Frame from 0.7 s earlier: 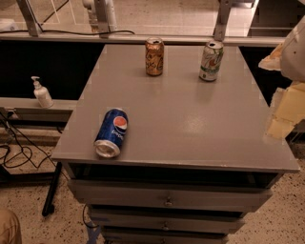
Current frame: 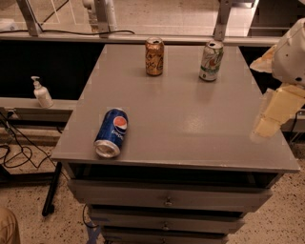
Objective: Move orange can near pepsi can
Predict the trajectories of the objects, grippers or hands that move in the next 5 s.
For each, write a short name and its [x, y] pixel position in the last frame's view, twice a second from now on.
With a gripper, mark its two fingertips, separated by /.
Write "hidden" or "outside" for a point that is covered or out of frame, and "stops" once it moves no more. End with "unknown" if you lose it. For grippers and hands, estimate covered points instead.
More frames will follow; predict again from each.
robot gripper: [255, 138]/[251, 66] [213, 120]/[220, 60] [170, 102]/[190, 53] [168, 102]/[188, 53] [166, 102]/[186, 51] [155, 100]/[181, 54] [149, 91]/[178, 52] [144, 80]/[176, 48] [139, 70]/[174, 44] [139, 61]/[166, 44] [144, 59]/[161, 49]

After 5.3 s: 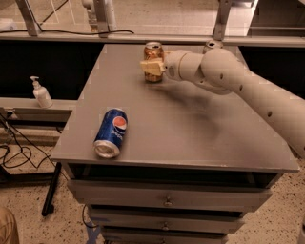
orange can: [153, 62] [151, 67] [155, 75] [157, 86] [154, 99] [143, 112] [141, 118] [140, 121] stops
robot gripper: [142, 64]/[157, 53] [139, 71]/[152, 57] [142, 80]/[154, 64] [145, 92]/[156, 73] [142, 106]/[153, 86] [131, 119]/[142, 97] [129, 126]/[139, 102] [128, 130]/[138, 105] [127, 131]/[138, 105] [129, 140]/[140, 101] [141, 145]/[156, 94]

